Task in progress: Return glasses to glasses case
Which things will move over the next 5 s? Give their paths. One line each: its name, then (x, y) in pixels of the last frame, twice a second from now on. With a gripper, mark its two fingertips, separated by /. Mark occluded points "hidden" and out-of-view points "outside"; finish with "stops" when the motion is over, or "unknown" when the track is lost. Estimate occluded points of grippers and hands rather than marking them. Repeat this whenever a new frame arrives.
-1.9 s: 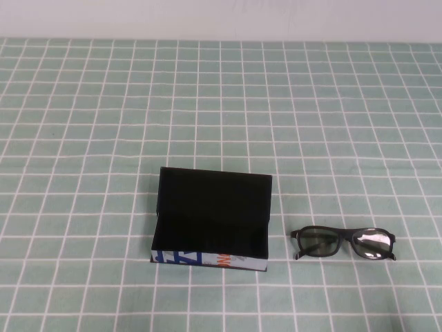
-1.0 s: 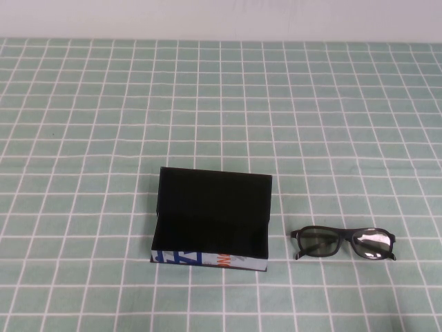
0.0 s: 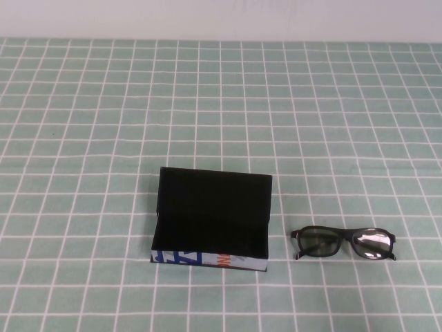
robot's right gripper: outside outside outside outside outside (358, 160)/(358, 160) (376, 173)/(376, 173) (343, 229)/(351, 213) (338, 237)/(345, 222) (338, 234)/(338, 233) (338, 235)/(338, 235)

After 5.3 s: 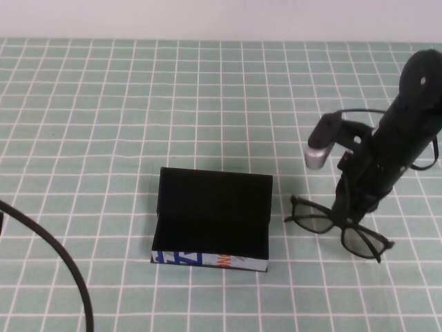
black glasses: (340, 229) (296, 226) (252, 223) (218, 223) (216, 232) (214, 237) (214, 241) stops
robot's left gripper: outside outside outside outside outside outside (14, 249)/(14, 249) (14, 248)/(14, 248) (9, 242)/(9, 242) (34, 233)/(34, 233) (117, 263)/(117, 263)
robot's right gripper: (336, 219)/(336, 219) (317, 161)/(318, 161) (241, 175)/(241, 175) (214, 215)/(214, 215) (215, 219)/(216, 214) (209, 202)/(210, 196) (210, 208)/(210, 208) (220, 240)/(220, 240) (221, 253)/(221, 252) (203, 201)/(203, 201) (226, 139)/(226, 139)

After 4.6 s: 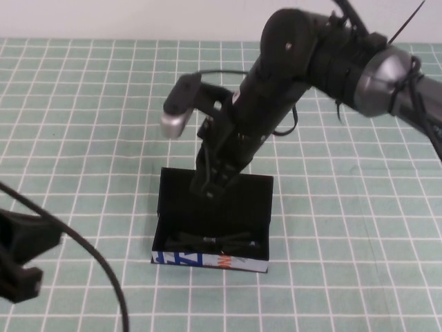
black glasses case: (212, 219) (213, 220) (213, 221) (214, 221) (213, 230) (210, 242) stops
robot's left gripper: (55, 231)/(55, 231) (126, 272)/(126, 272) (168, 281)/(168, 281) (186, 261)/(186, 261) (187, 263)/(187, 263) (189, 264)/(189, 264) (197, 192)/(197, 192) (152, 285)/(152, 285) (4, 194)/(4, 194) outside outside
robot's right gripper: (198, 188)/(198, 188) (232, 123)/(232, 123) (231, 139)/(231, 139) (232, 159)/(232, 159) (208, 181)/(208, 181) (193, 243)/(193, 243) (214, 111)/(214, 111) outside outside outside outside

